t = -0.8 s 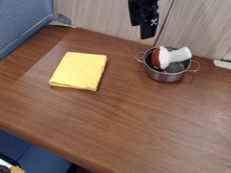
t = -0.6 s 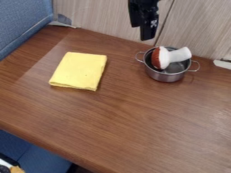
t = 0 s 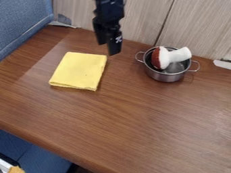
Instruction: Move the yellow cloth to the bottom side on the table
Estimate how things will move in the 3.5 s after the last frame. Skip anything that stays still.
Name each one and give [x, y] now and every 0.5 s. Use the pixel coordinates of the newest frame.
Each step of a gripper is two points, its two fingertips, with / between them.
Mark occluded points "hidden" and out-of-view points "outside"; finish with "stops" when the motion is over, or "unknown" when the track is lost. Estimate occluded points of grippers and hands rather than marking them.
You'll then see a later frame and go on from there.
yellow cloth: [79, 71] [79, 71] [79, 71] [80, 71] [100, 83] [104, 97] [108, 111] [112, 124]
black robot gripper: [103, 44]/[115, 54] [81, 54]/[94, 66] [78, 64]/[90, 75] [78, 65]/[90, 77] [100, 75]/[109, 89] [105, 88]/[113, 104] [110, 100]/[116, 120] [115, 113]/[120, 135]

